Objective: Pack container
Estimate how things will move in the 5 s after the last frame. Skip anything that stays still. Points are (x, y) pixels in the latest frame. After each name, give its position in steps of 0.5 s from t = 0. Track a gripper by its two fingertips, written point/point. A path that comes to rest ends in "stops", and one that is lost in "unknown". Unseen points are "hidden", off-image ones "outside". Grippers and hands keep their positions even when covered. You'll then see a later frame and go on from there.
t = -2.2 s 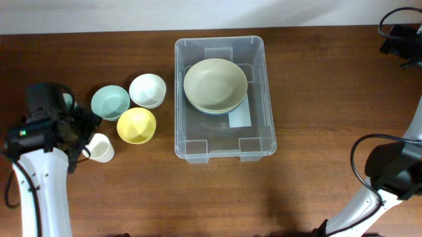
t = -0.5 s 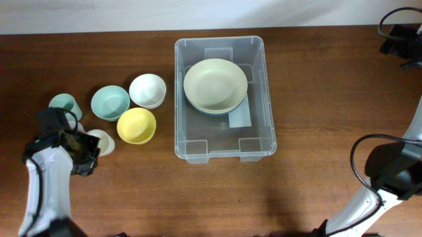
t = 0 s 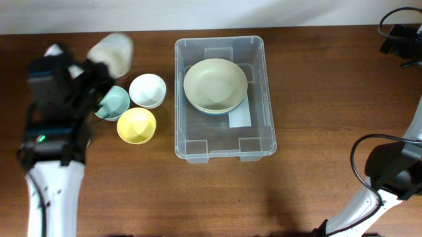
cream cup: (111, 55) (218, 76) (240, 102) (247, 115) (251, 120) stops
robot's left gripper: (106, 66)/(106, 66) (210, 76)/(211, 76) (236, 94)/(236, 94) (239, 111)/(240, 111) (241, 102)/(249, 112) (153, 48)/(187, 53) (44, 84)/(77, 68) (63, 106)/(90, 90) (71, 104)/(88, 93) (69, 104)/(85, 94) (76, 104)/(80, 102)

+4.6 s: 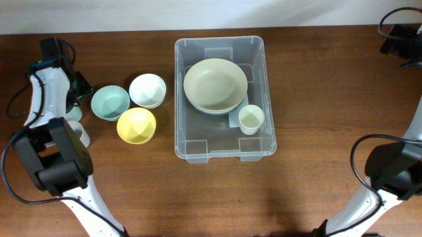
green cup: (65, 108) (65, 108) hidden (246, 68) (248, 81) (249, 94) (251, 105) (251, 108) (250, 114) stops
robot's left gripper: (70, 103)/(84, 95) (76, 104)/(78, 103) (76, 20)/(77, 20) (249, 75)/(249, 75) (252, 104)/(252, 104) (252, 109)/(252, 109) (255, 109)/(255, 109) (254, 111)/(254, 112) (250, 105)/(257, 122) (131, 60)/(165, 64) (46, 84)/(77, 62)

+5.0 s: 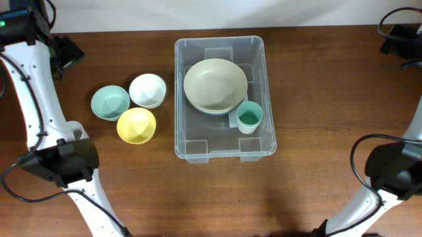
grey cup: (73, 136) (73, 136) (73, 136) (74, 137) (106, 106) (143, 69) (193, 75) (245, 101) (245, 105) (248, 107) (249, 107)
robot's left gripper: (45, 84)/(75, 62) (45, 76)/(82, 50) (55, 128)/(77, 102) (76, 144)/(91, 119) (80, 132)/(80, 132) (92, 65)/(92, 65) (240, 92)/(240, 92) (247, 104)/(248, 104) (246, 111)/(246, 111) (245, 100)/(253, 116) (153, 46)/(175, 52)

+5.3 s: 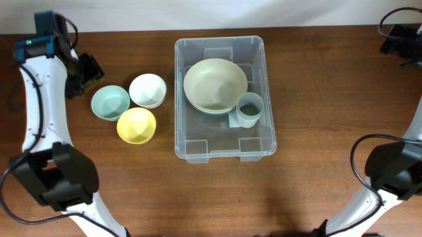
small teal bowl: (110, 103) (110, 103) (110, 104) (115, 107) (155, 111) (196, 115) (218, 121) (206, 130) (213, 134) stops
robot's left gripper: (82, 89)/(102, 77) (93, 117)/(106, 104) (97, 122)/(106, 112) (104, 121)/(104, 121) (75, 81)/(75, 81) (206, 96)/(206, 96) (205, 120)/(205, 120) (183, 94)/(198, 99) (169, 79)/(184, 81) (105, 77)/(133, 65) (128, 104)/(148, 94)

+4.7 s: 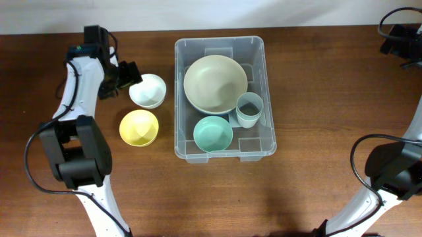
small white bowl: (148, 91) (148, 91) (156, 77) (165, 63) (229, 105) (218, 121) (210, 133) stops
robot's left gripper: (117, 92)/(142, 80) (130, 108)/(143, 101) (134, 97)/(134, 97) (124, 54)/(124, 54) (213, 100)/(213, 101) (200, 116)/(211, 121) (165, 81)/(180, 80) (109, 88)/(127, 81) (123, 113)/(140, 111) (130, 139)/(145, 137) (130, 101)/(145, 99)

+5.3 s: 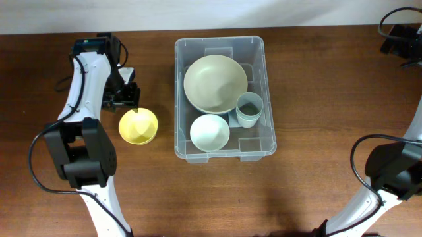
small yellow bowl: (138, 126) (138, 126) (138, 116) (137, 101) (149, 57) (190, 83) (221, 115) (215, 126) (210, 132) stops
robot's left gripper: (117, 110)/(137, 111) (115, 116)/(137, 119) (124, 126)/(137, 127) (130, 121)/(130, 121) (130, 43)/(130, 43) (208, 85)/(208, 85) (207, 109)/(207, 109) (193, 109)/(209, 120) (182, 73)/(208, 82) (63, 60)/(97, 47) (59, 62)/(92, 47)

